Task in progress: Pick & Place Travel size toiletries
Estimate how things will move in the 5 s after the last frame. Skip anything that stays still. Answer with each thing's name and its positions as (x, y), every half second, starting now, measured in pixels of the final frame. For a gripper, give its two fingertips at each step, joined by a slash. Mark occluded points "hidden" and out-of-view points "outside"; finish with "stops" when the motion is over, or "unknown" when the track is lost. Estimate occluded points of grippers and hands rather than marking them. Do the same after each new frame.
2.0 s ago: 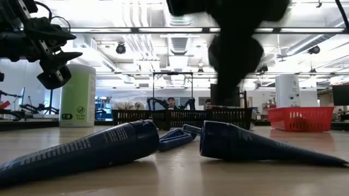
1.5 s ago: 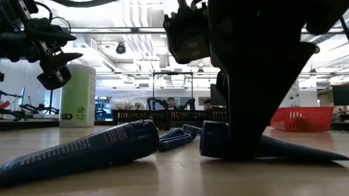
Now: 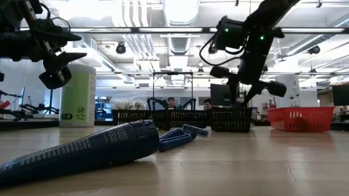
dark blue toiletry tube: (234, 112) (233, 118) (232, 121) stops
dark blue toiletry tube: (81, 154) (81, 154) (81, 154) (81, 154) (81, 154) (81, 154) (97, 137) (137, 94) (177, 52) (223, 70) (231, 99)
robot's left gripper: (85, 64)/(82, 50) (86, 57)/(85, 42) (80, 52)/(76, 35) (54, 63)/(51, 44) (49, 85)/(50, 69) (50, 86)/(51, 70) (54, 87)/(56, 72) (54, 87)/(56, 72) (58, 88)/(60, 73) (61, 87)/(64, 72) (61, 86)/(64, 71)
robot's right gripper: (233, 108)/(238, 110) (207, 86)/(224, 93) (165, 58)/(187, 77) (200, 56)/(212, 78) (178, 105)/(159, 103) (140, 136)/(118, 123) (129, 162)/(114, 145) (124, 122)/(121, 122) (164, 46)/(173, 51) (242, 63)/(253, 64) (231, 96)/(241, 99)

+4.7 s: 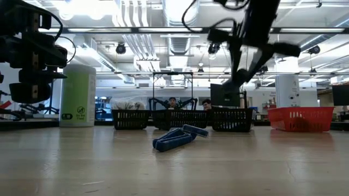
dark blue toiletry tube: (230, 85) (231, 108) (231, 115) (231, 118) stops
blue disposable razor: (171, 137) (171, 137) (171, 137) (171, 137) (171, 137) (171, 137) (171, 137) (171, 137) (171, 137) (168, 136) (156, 135)
robot's left gripper: (61, 87)/(64, 72) (61, 86)/(64, 71) (61, 86)/(64, 71) (61, 86)/(64, 71) (61, 87)/(66, 72) (77, 83)/(82, 70) (106, 79)/(110, 69) (133, 109)/(142, 100) (157, 119)/(170, 113) (163, 128)/(177, 123) (157, 134)/(164, 136)
robot's right gripper: (234, 80)/(245, 82) (232, 101)/(242, 104) (226, 99)/(242, 103) (174, 23)/(186, 37) (168, 70)/(185, 83) (232, 90)/(255, 93) (268, 83)/(296, 86) (278, 86)/(311, 91) (273, 84)/(307, 89) stops

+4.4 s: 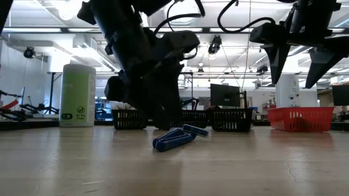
blue disposable razor: (171, 137) (159, 135) (154, 120) (162, 84) (175, 92) (179, 114) (179, 122) (179, 123) hidden (179, 123) (179, 123)
blue disposable razor: (182, 139) (182, 139) (182, 139) (182, 141) (182, 141) (182, 141) (182, 141) (182, 141) (182, 141) (176, 140) (162, 114)
robot's left gripper: (163, 123)/(177, 117) (158, 135)/(167, 136) (156, 135)/(158, 135) (164, 81)/(165, 81) (177, 90)/(178, 89) (184, 100)/(187, 100) (173, 94)/(178, 93) (176, 71)/(183, 65) (170, 124)/(186, 119) (168, 141)/(177, 144) (157, 129)/(157, 130)
robot's right gripper: (274, 84)/(306, 89) (272, 83)/(305, 88) (272, 83)/(302, 88) (256, 62)/(279, 69) (254, 56)/(280, 64) (243, 50)/(273, 63) (244, 48)/(275, 63) (252, 58)/(283, 69) (262, 59)/(294, 67) stops

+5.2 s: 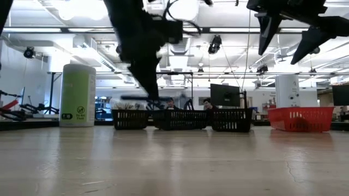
blue disposable razor: (154, 98) (167, 82) (178, 102) (179, 120) stops
robot's left gripper: (154, 99)/(155, 99) (166, 82)/(167, 81) (178, 100)/(179, 100) (172, 96)/(177, 95) (142, 46)/(146, 37) (102, 18)/(98, 0) outside (74, 8)/outside (77, 23)/(68, 8) (80, 63)/(73, 51) (87, 48)/(78, 35)
robot's right gripper: (261, 56)/(291, 65) (248, 42)/(277, 56) (244, 41)/(274, 57) (240, 39)/(269, 55) (232, 12)/(252, 37) outside/(226, 28) outside/(257, 5) outside/(268, 11) outside/(267, 16) outside/(277, 10) outside/(274, 17)

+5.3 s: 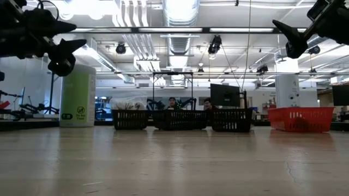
robot's left gripper: (86, 48)/(77, 34) (84, 50)/(72, 43) stops
robot's right gripper: outside/(273, 20) outside/(273, 20) outside/(273, 20) (288, 36)/(268, 45) (294, 40)/(270, 53) stops

